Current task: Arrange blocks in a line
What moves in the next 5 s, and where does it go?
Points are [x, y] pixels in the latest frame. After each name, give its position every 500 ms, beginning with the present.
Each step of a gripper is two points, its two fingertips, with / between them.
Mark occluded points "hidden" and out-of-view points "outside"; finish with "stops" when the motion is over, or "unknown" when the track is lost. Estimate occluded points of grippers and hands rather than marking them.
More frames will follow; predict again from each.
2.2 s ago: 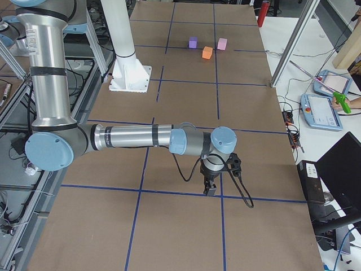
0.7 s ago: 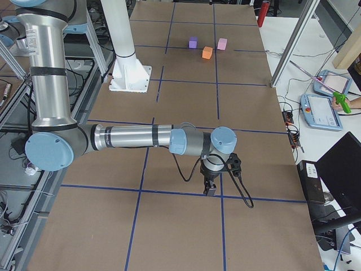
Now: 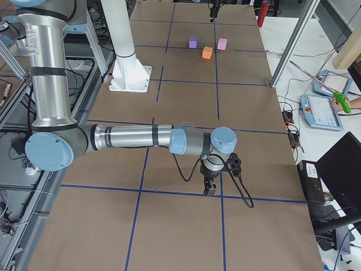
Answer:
robot's left gripper: [213, 21]/[209, 25] [212, 29]/[208, 34] [208, 39]/[205, 44] [207, 43]/[205, 48] [206, 46]/[205, 51] [206, 48]/[205, 53] [206, 49]/[204, 55] [204, 52]/[203, 57] stops

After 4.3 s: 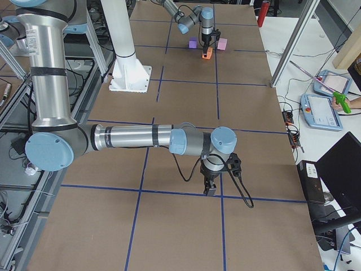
orange block: [208, 53] [209, 48] [210, 44] [211, 39] [210, 31] [209, 25] [208, 30] [208, 35] [208, 37] [207, 40] [207, 42]
robot's left gripper: [205, 53]/[203, 59] [206, 54]/[204, 59] [208, 52]/[207, 56] [210, 40]/[209, 44] [209, 28]/[207, 31] [207, 27]/[206, 30] [208, 31]/[208, 34] [206, 37]/[206, 40] [206, 41]/[206, 44] [205, 44]/[204, 47] [205, 44]/[205, 47]

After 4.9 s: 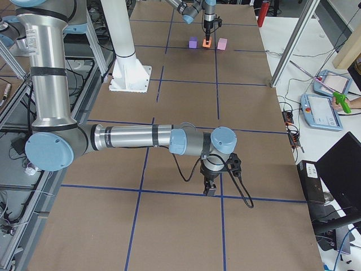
robot's left gripper: [205, 44]/[205, 47] [205, 43]/[205, 46] [205, 43]/[205, 46] [205, 42]/[205, 46] [208, 38]/[208, 42] [214, 24]/[212, 29] [214, 7]/[211, 12] outside/[206, 4] outside/[203, 4] outside/[204, 0] outside

